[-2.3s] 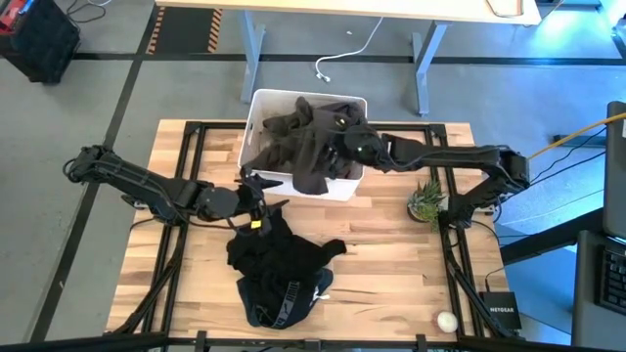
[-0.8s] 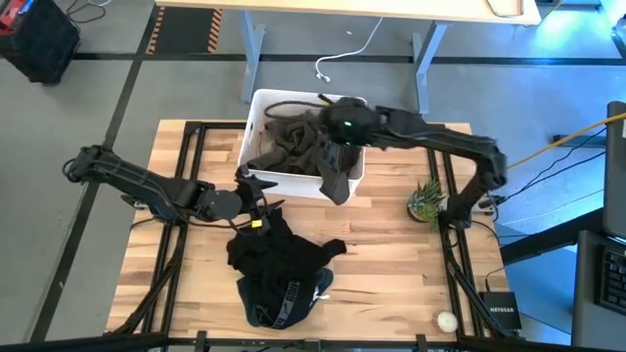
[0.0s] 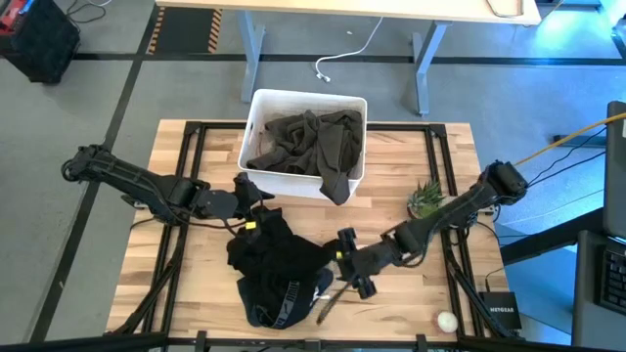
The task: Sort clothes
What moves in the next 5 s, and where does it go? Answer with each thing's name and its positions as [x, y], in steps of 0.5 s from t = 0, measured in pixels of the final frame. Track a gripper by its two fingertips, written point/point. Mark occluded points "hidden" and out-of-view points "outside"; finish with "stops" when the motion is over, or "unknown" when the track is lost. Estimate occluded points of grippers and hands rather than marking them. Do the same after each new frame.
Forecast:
black underwear with lettered waistband: [281, 298] [281, 298] [281, 298] [280, 298] [280, 298] [289, 255] [300, 173] [303, 132] [308, 133] [313, 135] [316, 135]
robot's left gripper: [275, 197]/[279, 212] [275, 195]/[280, 210] [272, 204]/[276, 220] [268, 214]/[271, 231] [266, 216]/[269, 233] [265, 216]/[269, 232] [268, 202]/[272, 218] [269, 192]/[274, 208] [269, 182]/[275, 197] [268, 180]/[275, 195] [269, 194]/[274, 209]
robot's right gripper: [335, 277]/[330, 258] [314, 271]/[309, 252] [312, 295]/[307, 276] [296, 302]/[295, 283] [290, 293]/[290, 292] [300, 239]/[301, 238] [317, 125]/[318, 124] [332, 60]/[334, 59] [311, 96]/[317, 88] [332, 115]/[342, 93] [351, 224]/[342, 204]

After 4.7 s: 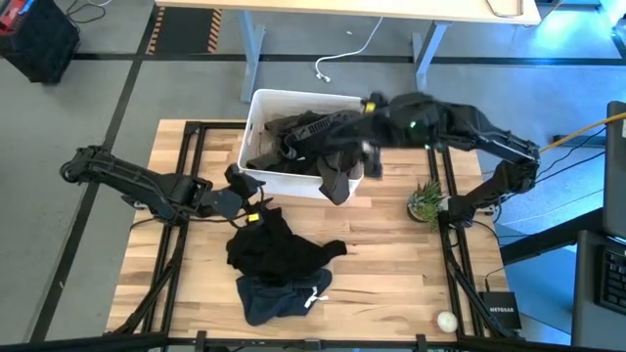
black shirt: [277, 250] [277, 250] [277, 250] [278, 249] [281, 246] [307, 239] [306, 164] [299, 156] [295, 151] stops
navy shorts with white drawstring: [282, 291] [282, 291] [282, 291] [282, 291] [283, 291] [296, 290] stops
robot's left gripper: [266, 184]/[273, 198] [270, 195]/[274, 211] [276, 234]/[275, 250] [275, 238]/[275, 253] [278, 244]/[278, 249] [301, 218]/[301, 220] [280, 113]/[281, 116] [274, 81]/[276, 82] [276, 113]/[281, 118] [263, 114]/[272, 123] [266, 169]/[272, 180]
robot's right gripper: [340, 148]/[343, 125] [350, 252]/[339, 232] [346, 285]/[340, 265] [338, 266]/[339, 247] [337, 262]/[338, 243] stops

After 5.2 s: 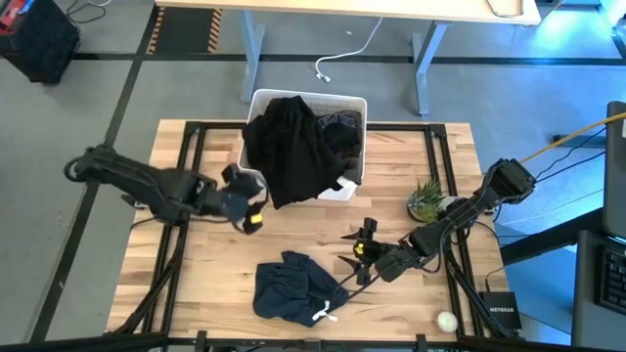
black shirt: [292, 151] [292, 151] [292, 151] [293, 149] [295, 140] [292, 137] stops
navy shorts with white drawstring: [296, 290] [296, 290] [296, 290] [296, 290] [296, 290] [296, 290] [296, 290] [296, 290] [296, 290] [295, 289] [297, 249]
robot's left gripper: [264, 187]/[269, 199] [270, 204]/[275, 214] [275, 210]/[280, 219] [294, 195]/[298, 205] [298, 138]/[307, 148] [288, 140]/[294, 149] [285, 182]/[286, 193] [286, 264]/[286, 274] [303, 277]/[304, 287] [298, 289]/[297, 298] [299, 256]/[298, 258]
robot's right gripper: [338, 256]/[341, 238] [337, 252]/[341, 234] [337, 252]/[341, 233] [337, 252]/[341, 233] [337, 252]/[341, 233] [338, 252]/[341, 234] [338, 253]/[341, 234] [342, 265]/[345, 246] [354, 285]/[355, 265] [358, 291]/[359, 270] [355, 284]/[357, 264]

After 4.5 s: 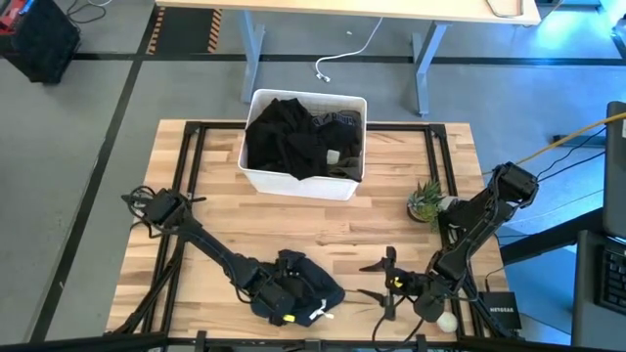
navy shorts with white drawstring: [295, 289] [297, 249] [302, 212] [304, 149] [304, 139] [303, 141] stops
robot's left gripper: [298, 289]/[297, 298] [299, 256]/[298, 258] [307, 206]/[307, 206] [292, 120]/[292, 120] [297, 119]/[299, 121] [291, 126]/[296, 134] [273, 112]/[278, 124] [265, 138]/[267, 151] [260, 152]/[261, 164] [252, 166]/[253, 178] [245, 186]/[245, 198]
robot's right gripper: [358, 291]/[359, 270] [355, 284]/[357, 264] [342, 255]/[348, 237] [335, 232]/[342, 215] [335, 229]/[342, 213] [334, 228]/[342, 211] [334, 230]/[340, 213] [333, 219]/[335, 202] [372, 186]/[372, 186] [399, 186]/[399, 184] [394, 186]/[394, 185]

